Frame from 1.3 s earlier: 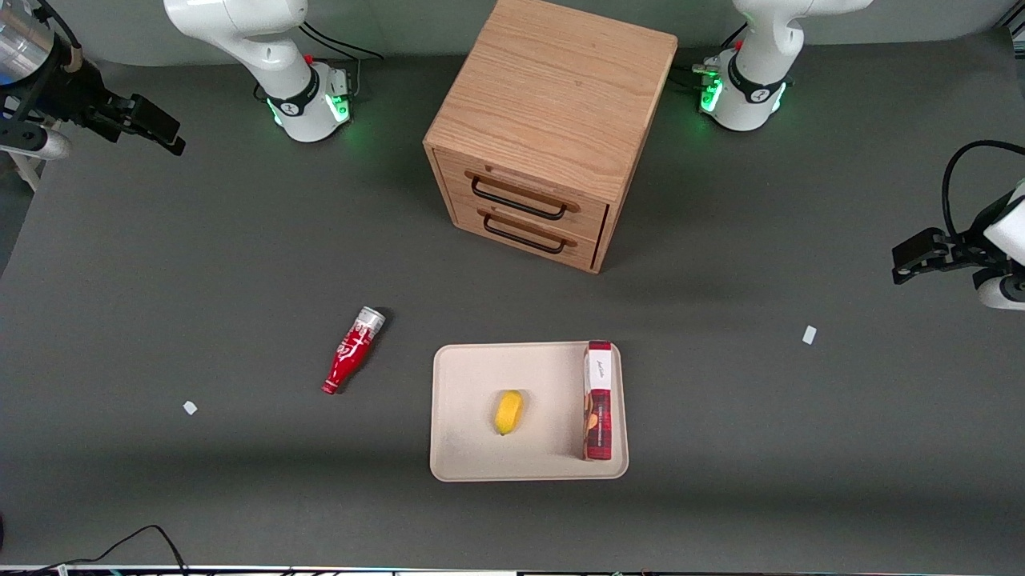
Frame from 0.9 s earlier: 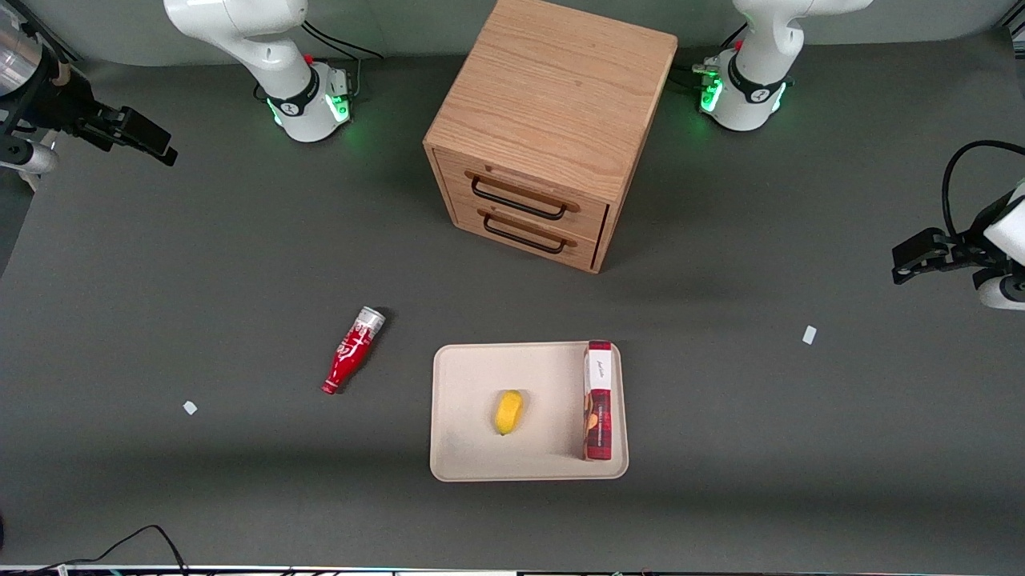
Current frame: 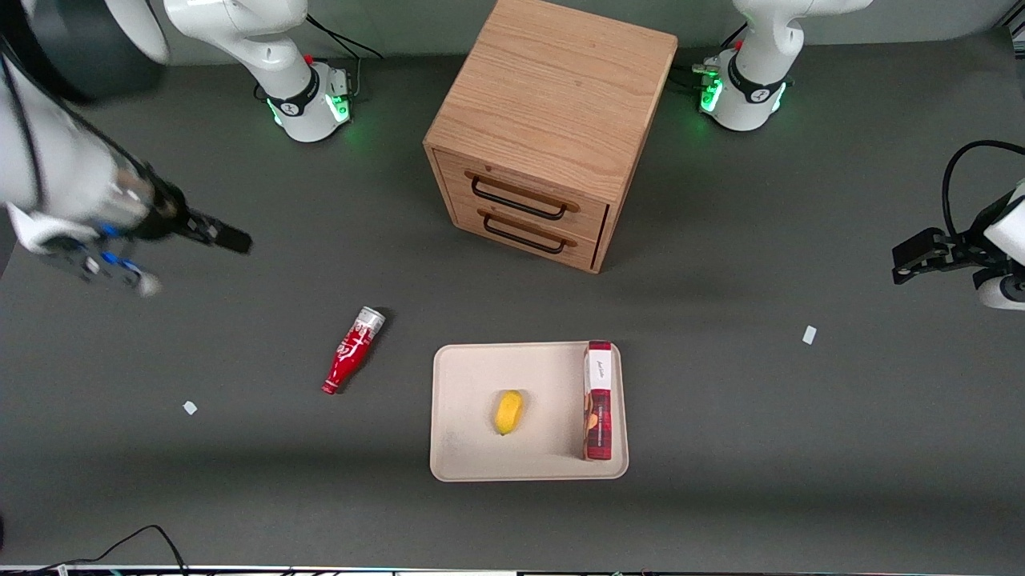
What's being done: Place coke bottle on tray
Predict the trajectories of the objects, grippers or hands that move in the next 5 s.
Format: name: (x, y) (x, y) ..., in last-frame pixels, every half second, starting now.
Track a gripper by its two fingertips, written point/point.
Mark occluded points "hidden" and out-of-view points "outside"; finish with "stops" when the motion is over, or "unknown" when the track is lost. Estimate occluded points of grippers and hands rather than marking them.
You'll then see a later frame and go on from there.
red coke bottle: (354, 349) (354, 349) (354, 349) (354, 349) (349, 348) (333, 346) (362, 365) (432, 397) (445, 403) (458, 409) (469, 414)
gripper: (195, 228)/(248, 246) (292, 302)/(330, 325) (322, 322)/(353, 347) (340, 333)/(368, 356) (356, 339)/(372, 352) (328, 340)/(348, 350) (347, 353)/(374, 356) (448, 396)/(469, 399) (458, 403)/(477, 408) (445, 404)/(483, 411) (439, 407)/(477, 414)

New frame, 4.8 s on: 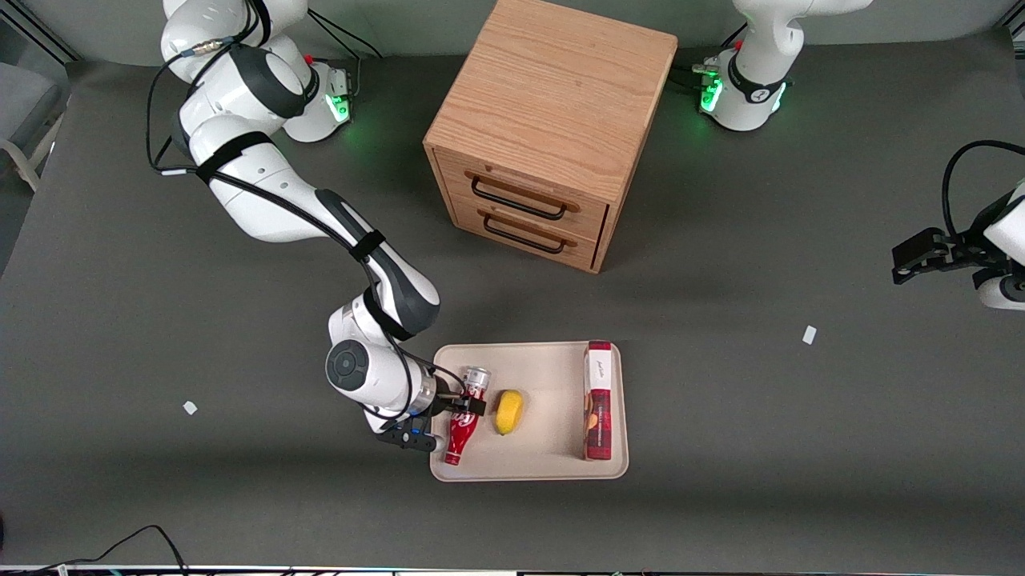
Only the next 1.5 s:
gripper: (444, 405)/(482, 412) (374, 383)/(422, 391) (189, 260)/(252, 273) (113, 183)/(171, 197)

